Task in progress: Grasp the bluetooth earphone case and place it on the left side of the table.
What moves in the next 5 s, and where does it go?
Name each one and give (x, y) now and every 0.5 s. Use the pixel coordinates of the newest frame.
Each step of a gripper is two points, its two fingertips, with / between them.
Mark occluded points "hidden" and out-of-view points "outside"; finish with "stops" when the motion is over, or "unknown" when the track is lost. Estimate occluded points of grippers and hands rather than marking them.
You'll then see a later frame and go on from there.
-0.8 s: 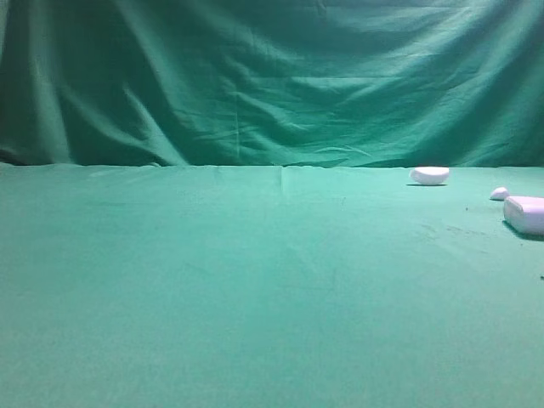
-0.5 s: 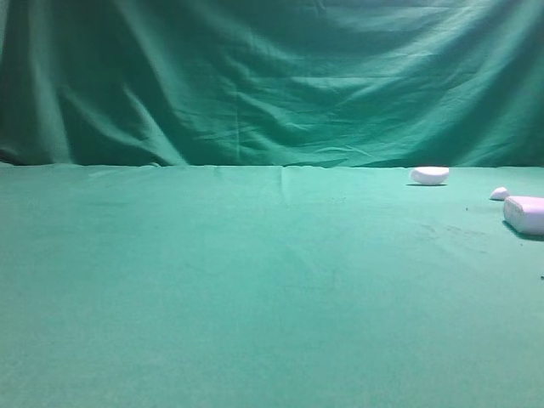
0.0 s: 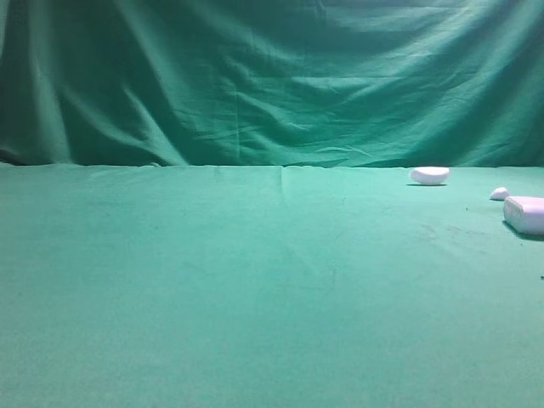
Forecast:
white earphone case: (531, 215) (531, 215) (531, 215) (531, 215) (531, 215) (531, 215) (531, 215) (533, 215) (439, 173) (202, 67) (50, 165)
black robot gripper: outside outside outside outside outside (539, 134)/(542, 134) (494, 181)/(542, 182) (497, 210)/(542, 211) (412, 180)/(453, 181) (176, 67)/(225, 72) (18, 171)/(78, 173)

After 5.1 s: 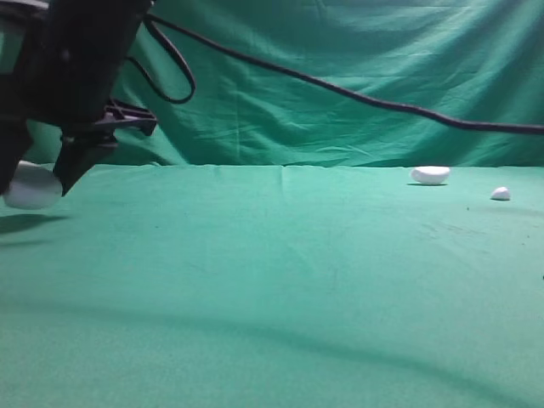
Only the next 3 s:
white earphone case: (32, 186) (38, 206) stops
black robot gripper: (1, 193)/(62, 193) (0, 132)/(72, 137) outside outside outside outside outside

